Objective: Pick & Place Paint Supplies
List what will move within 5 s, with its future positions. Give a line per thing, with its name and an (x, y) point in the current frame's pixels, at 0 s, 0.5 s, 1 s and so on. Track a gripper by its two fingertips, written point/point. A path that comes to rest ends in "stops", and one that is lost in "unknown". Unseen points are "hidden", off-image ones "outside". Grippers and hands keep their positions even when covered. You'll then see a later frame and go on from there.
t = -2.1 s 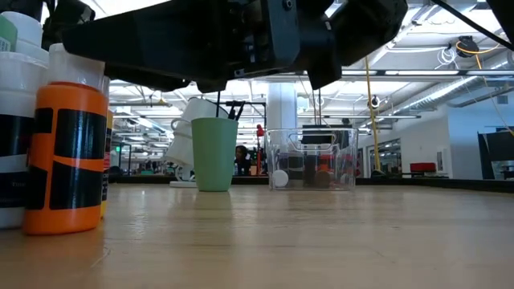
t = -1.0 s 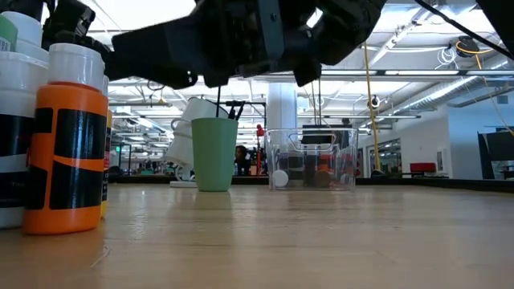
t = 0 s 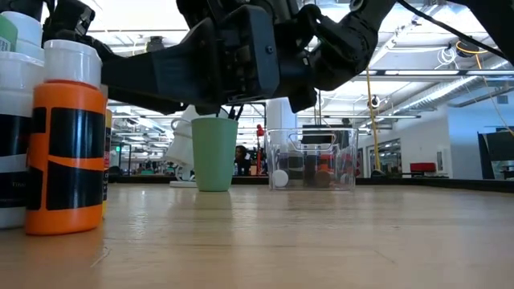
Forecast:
yellow paint bottle: (82, 150) (81, 150) (81, 150) (81, 150) (169, 11) (254, 14) (290, 73) (303, 118) (312, 156) (311, 165) (310, 165)
robot's right gripper: (105, 77)/(97, 88) (96, 87)/(92, 96) (94, 82)/(89, 90) (94, 87)/(92, 92) outside outside (281, 46)/(282, 48) (308, 91)/(312, 92) (304, 126)/(309, 125) (301, 138)/(307, 136) (299, 92)/(308, 92)

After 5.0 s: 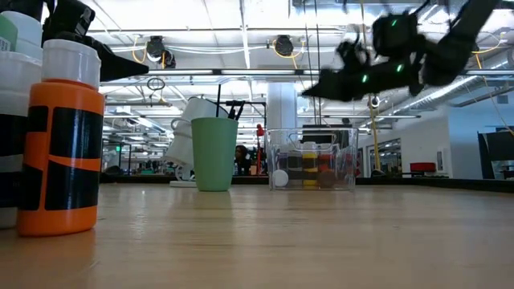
orange paint bottle: (63, 141) (63, 141) (63, 141) (63, 141) (63, 141) (63, 141) (63, 141) (64, 141) (63, 141) (62, 141) (81, 121)
robot's right gripper: (299, 92)/(308, 92) outside outside (334, 30)/(333, 30) (286, 74)/(286, 74) (252, 64)/(250, 65) outside (72, 5)/(60, 44) (74, 57)/(66, 83) (67, 69)/(61, 91) (66, 69)/(63, 80)

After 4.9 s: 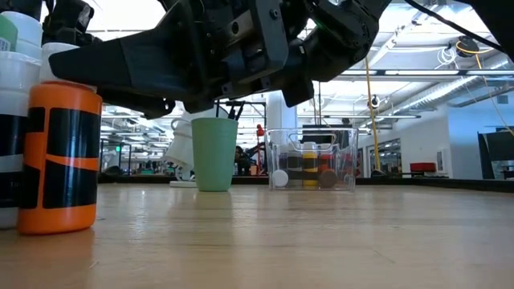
orange paint bottle: (61, 141) (160, 38) (300, 63) (308, 88) (306, 138) (306, 147) (305, 155) (305, 164) stops
robot's right gripper: (64, 73)/(61, 83) outside (290, 19)/(290, 23) (303, 55)/(307, 56) (298, 108)/(301, 108) (301, 123)/(304, 123) (301, 139)/(305, 139) (298, 143)/(303, 143) (293, 113)/(300, 114) (341, 21)/(341, 22) (386, 32)/(385, 32)

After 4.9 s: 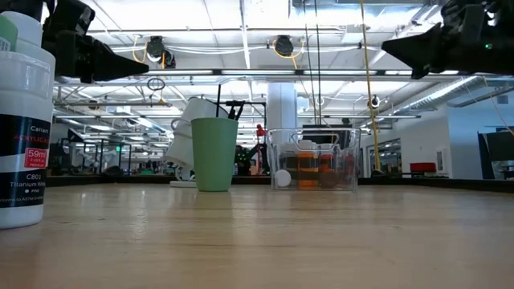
robot's left gripper: (149, 66)/(148, 65) (149, 65)/(148, 65) (149, 65)/(148, 65) (143, 20)/(143, 19) (140, 22)/(138, 20) (176, 33)/(175, 31) outside outside outside (20, 25)/outside (26, 74)/outside
robot's right gripper: (381, 31)/(381, 32) (382, 72)/(382, 72) (381, 76)/(381, 76) (384, 63)/(384, 63) (385, 56)/(384, 56) (385, 49)/(385, 49) (385, 50)/(385, 50) (384, 60)/(384, 61) (383, 69)/(383, 69) stops

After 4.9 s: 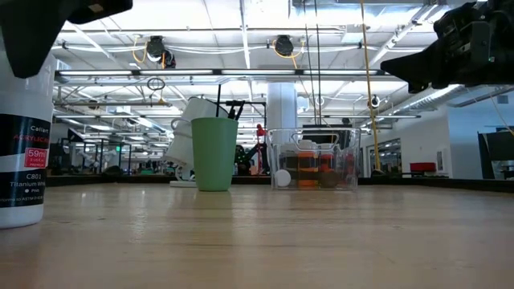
dark green paint bottle: hidden hidden hidden hidden (312, 90) (309, 131) (303, 155) (304, 168) (310, 177) stops
robot's left gripper: (17, 70)/outside (19, 71)/outside outside outside (302, 81)/(306, 78) (299, 120)/(303, 120) (298, 138)/(301, 139) (295, 149)/(301, 151) (297, 145)/(303, 148) (244, 27)/(244, 27) outside

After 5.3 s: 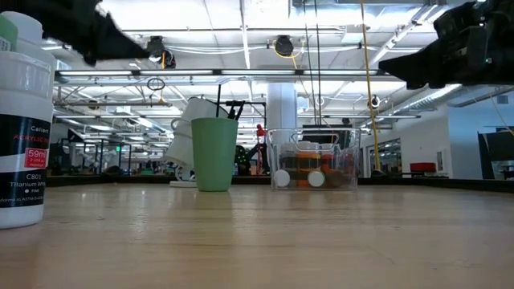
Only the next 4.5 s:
robot's left gripper: (151, 53)/(151, 53) (148, 60)/(148, 60) (150, 68)/(151, 68) (152, 65)/(152, 64) (153, 56)/(153, 56) (153, 56)/(153, 56) (153, 58)/(153, 58) (152, 65)/(152, 65) stops
robot's right gripper: (381, 74)/(381, 74) (381, 59)/(380, 59) (377, 61)/(377, 61) (372, 78)/(372, 78) (371, 79)/(371, 79) (372, 65)/(372, 65) (333, 53)/(333, 53) (249, 33)/(248, 39) (93, 7)/(117, 33) outside/(78, 36)

